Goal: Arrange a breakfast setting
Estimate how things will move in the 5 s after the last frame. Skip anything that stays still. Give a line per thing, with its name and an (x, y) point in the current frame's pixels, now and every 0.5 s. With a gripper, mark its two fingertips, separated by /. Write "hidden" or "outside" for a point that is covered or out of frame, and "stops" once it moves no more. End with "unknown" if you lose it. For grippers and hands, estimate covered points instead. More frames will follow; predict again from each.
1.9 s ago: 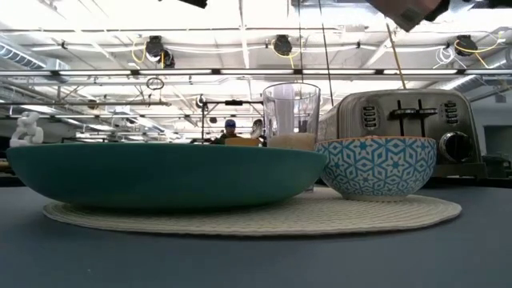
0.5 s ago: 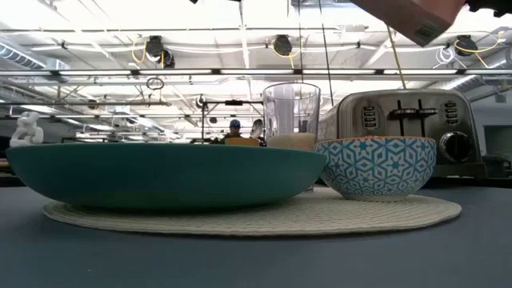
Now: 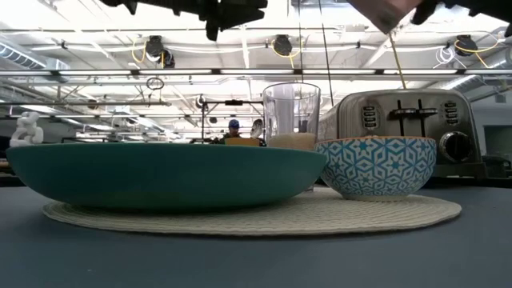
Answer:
pink cereal box: (384, 11) (360, 14) (348, 13) (341, 7) hidden hidden hidden hidden hidden hidden (333, 4)
robot's left gripper: (264, 12)/(267, 2) (263, 16)/(267, 5) (261, 23)/outside (263, 11)/outside (296, 20)/outside outside outside outside outside outside outside

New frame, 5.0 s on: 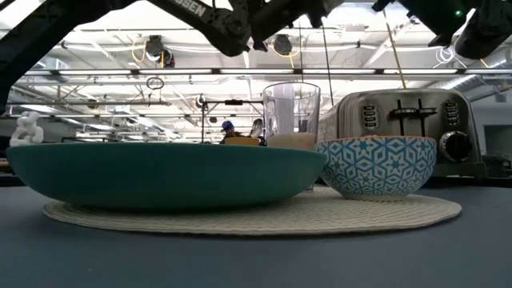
pink cereal box: (333, 4) (335, 6) (335, 6) (335, 6) (334, 6) (334, 6) (322, 7) (312, 7) (302, 4) hidden hidden

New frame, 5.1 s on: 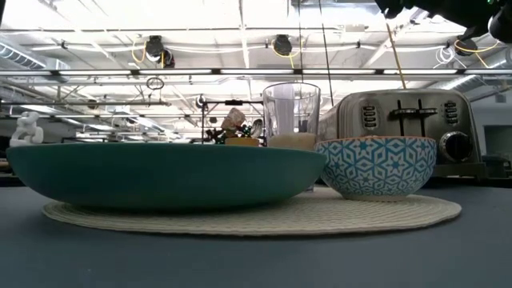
pink cereal box: hidden (306, 6) (286, 4) (278, 6) (281, 4) (274, 6) (216, 12) (194, 20) (182, 28) (170, 36) (182, 42)
robot's left gripper: outside outside outside outside outside outside outside (142, 17)/outside (123, 35)/(120, 13) (118, 18)/outside (127, 19)/outside
robot's right gripper: outside outside outside outside outside outside outside outside outside outside outside/(348, 12)

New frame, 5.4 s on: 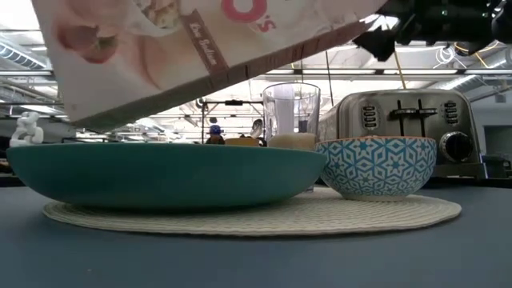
pink cereal box: (192, 46) (200, 49) (202, 46) (210, 46) (217, 44) (221, 41) (220, 38) (219, 36) (218, 40) (221, 44) (224, 45)
robot's left gripper: (112, 21)/outside (120, 26)/outside (122, 15)/outside (117, 15)/outside (135, 5)/outside (132, 7)/outside (130, 9)/outside outside outside (136, 3)/outside (139, 8)/outside
robot's right gripper: (356, 7)/(344, 37) (367, 21)/(348, 54) (367, 21)/(348, 54) (367, 25)/(348, 57) (368, 28)/(349, 59) stops

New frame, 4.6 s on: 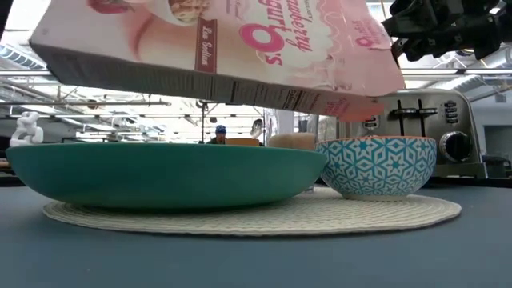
pink cereal box: (222, 45) (224, 45) (227, 40) (230, 35) (245, 31) (245, 34) (246, 38) (246, 33) (264, 33) (285, 37) (286, 38)
robot's left gripper: (137, 5)/outside (140, 9)/outside (138, 5)/outside outside outside (159, 3)/outside (160, 2)/outside outside outside outside outside

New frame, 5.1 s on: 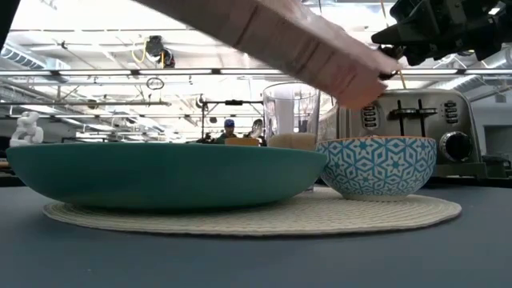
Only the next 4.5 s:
pink cereal box: (286, 38) (282, 38) (282, 38) (290, 37) (281, 39) (279, 38) (283, 35) (277, 32) (263, 24) (244, 16)

